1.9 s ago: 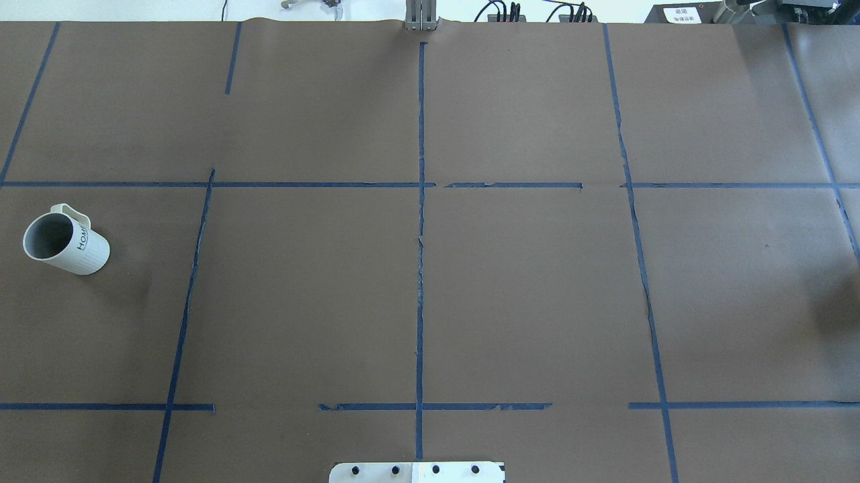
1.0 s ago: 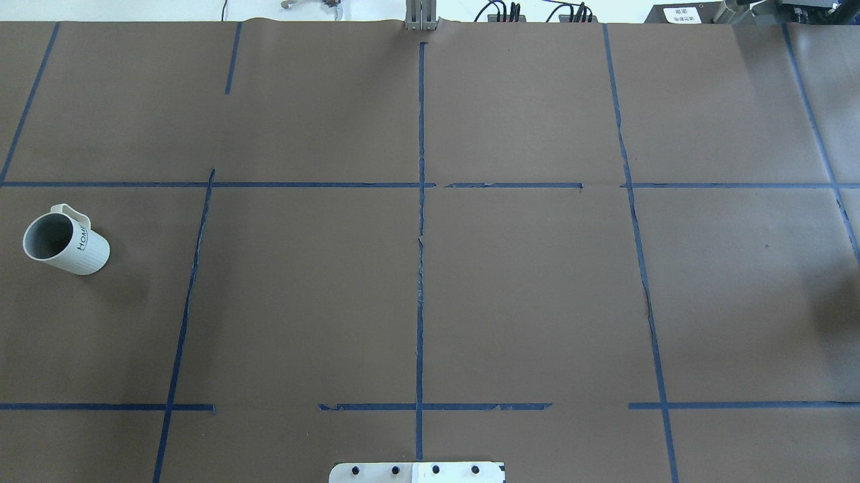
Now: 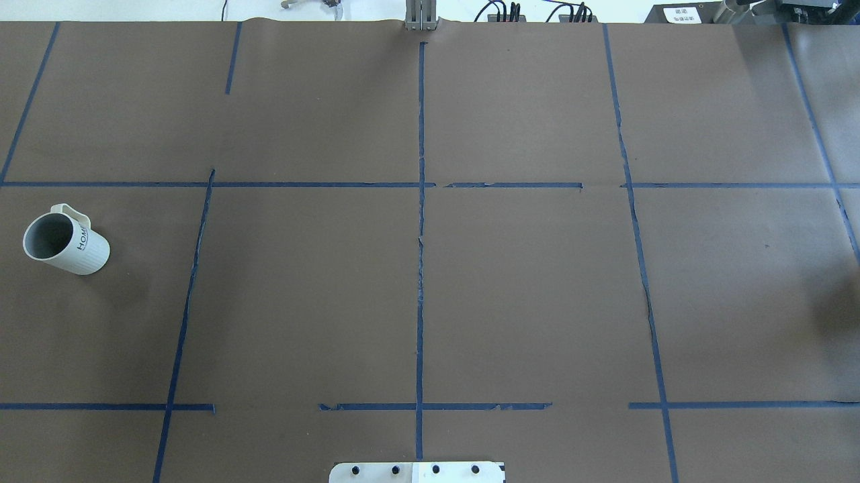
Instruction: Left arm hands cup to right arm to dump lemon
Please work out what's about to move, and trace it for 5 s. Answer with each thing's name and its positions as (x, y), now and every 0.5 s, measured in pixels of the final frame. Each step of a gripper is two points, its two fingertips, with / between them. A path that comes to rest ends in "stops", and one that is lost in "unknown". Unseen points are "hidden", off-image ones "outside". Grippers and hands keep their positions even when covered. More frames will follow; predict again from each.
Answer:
white mug: (67, 241) (67, 241) (67, 241) (67, 241) (67, 241) (67, 241) (66, 242) (64, 242) (62, 237) (83, 210) (156, 186)
robot's left gripper: outside outside/(17, 242) outside/(37, 239) outside/(39, 239) outside/(40, 237) (13, 236)/(39, 236) (21, 240)/(42, 239) (31, 243)/(37, 243) (26, 239)/(28, 239) (44, 214)/(47, 214) (117, 188)/(119, 187)
robot's right gripper: outside outside outside outside outside outside outside outside outside outside (836, 166)/outside

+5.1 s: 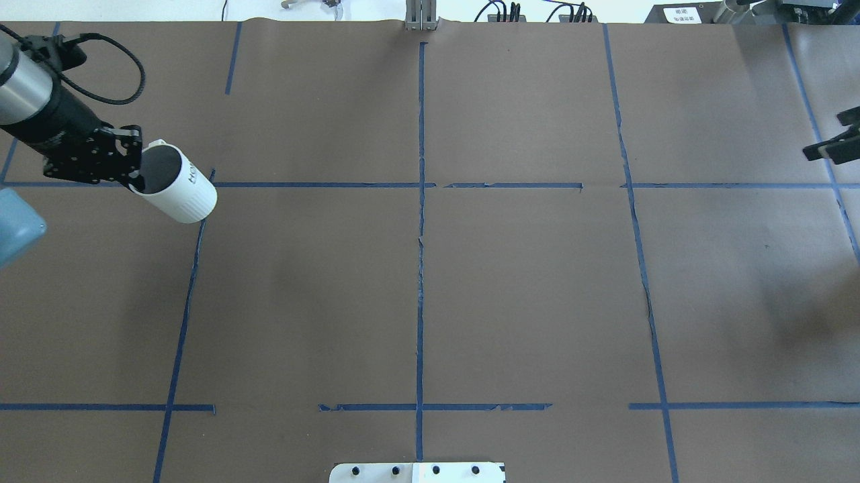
white mug: (173, 181) (246, 179) (315, 177) (343, 181) (379, 201) (406, 216) (418, 222) stops
robot's left gripper: (138, 186)/(141, 186) (230, 191)/(232, 190) (284, 185)/(286, 184) (314, 189)/(316, 188) (349, 212)/(351, 210) (377, 229)/(379, 227) (389, 240)/(391, 239) stops
robot's right gripper: (800, 160)/(829, 130) (620, 160)/(645, 125) (478, 195)/(509, 158) (412, 240)/(450, 200) (400, 250)/(439, 209) stops

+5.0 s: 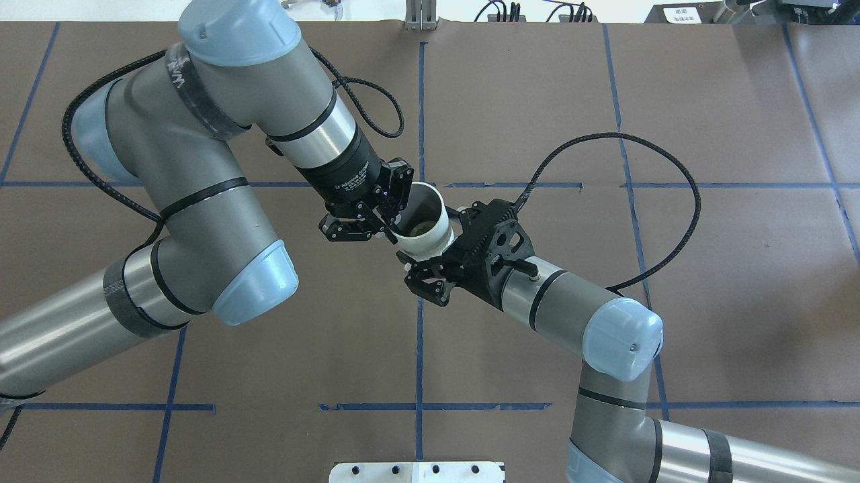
white mug: (422, 221) (429, 210) (437, 199) (468, 177) (575, 120) (721, 96) (841, 113) hidden hidden hidden hidden
robot's left gripper: (394, 238)/(396, 236) (372, 233)/(403, 207) (312, 231)/(366, 192) (238, 229)/(292, 212) (151, 211)/(204, 213) (93, 204)/(150, 206) (96, 203)/(153, 203) (98, 204)/(155, 203) stops
robot's right gripper: (398, 253)/(438, 212) (398, 256)/(433, 219) (405, 250)/(440, 214) (443, 207)/(480, 176) (541, 151)/(582, 129) (686, 126)/(732, 110) (834, 147)/outside outside outside outside outside

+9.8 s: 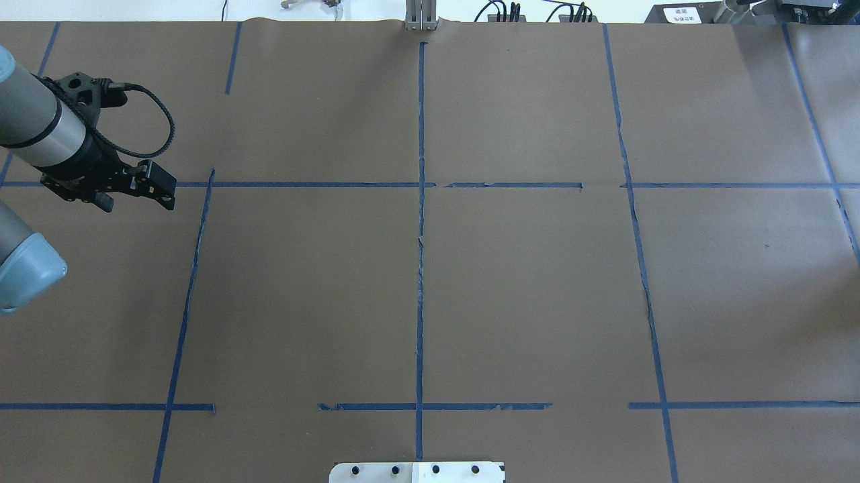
white mug: hidden hidden hidden hidden (675, 85) (536, 102) (449, 127) (418, 156) (393, 172) (382, 172) (377, 172)
robot's left gripper: (113, 206)/(170, 205) (119, 211)/(176, 210) (151, 218)/(206, 219) (178, 210)/(233, 212) (216, 206)/(272, 202) (240, 213)/(299, 201) (283, 189)/(341, 170) (305, 177)/(356, 157) (310, 176)/(361, 155) (314, 178)/(363, 158) (321, 177)/(362, 160)
robot's right gripper: outside outside outside (819, 144)/(845, 115) (649, 117)/(679, 91) (510, 131)/(546, 109) (425, 155)/(465, 133) (395, 185)/(435, 161) (375, 197)/(417, 174) (364, 196)/(406, 172) (359, 197)/(402, 173)

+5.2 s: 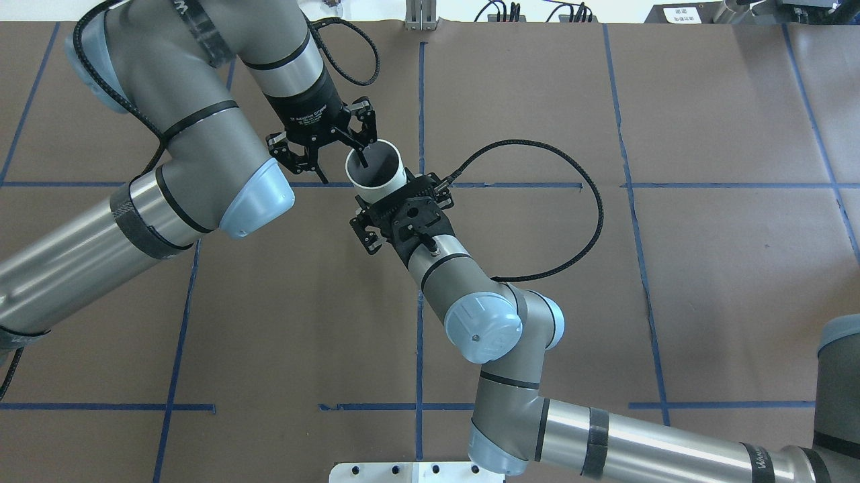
white mug: (376, 173) (377, 174) (380, 178) (381, 180) (367, 168) (332, 135) (253, 125) (157, 164) (86, 211) (34, 250) (45, 242)
robot's left gripper: (325, 179)/(363, 163) (337, 187)/(366, 176) (345, 188)/(363, 181) (353, 186)/(354, 185) (352, 179)/(354, 179) (316, 141)/(318, 140) (222, 123)/(224, 123) (122, 158)/(125, 158) (19, 216)/(21, 216) outside (10, 238)/(12, 238)
robot's right gripper: (359, 198)/(401, 174) (359, 197)/(401, 174) (360, 199)/(402, 175) (359, 212)/(406, 184) (358, 216)/(405, 187) (359, 214)/(406, 186) (365, 200)/(413, 173) (416, 166)/(461, 142) (518, 139)/(562, 120) (634, 98)/(681, 89) (757, 97)/(801, 88)

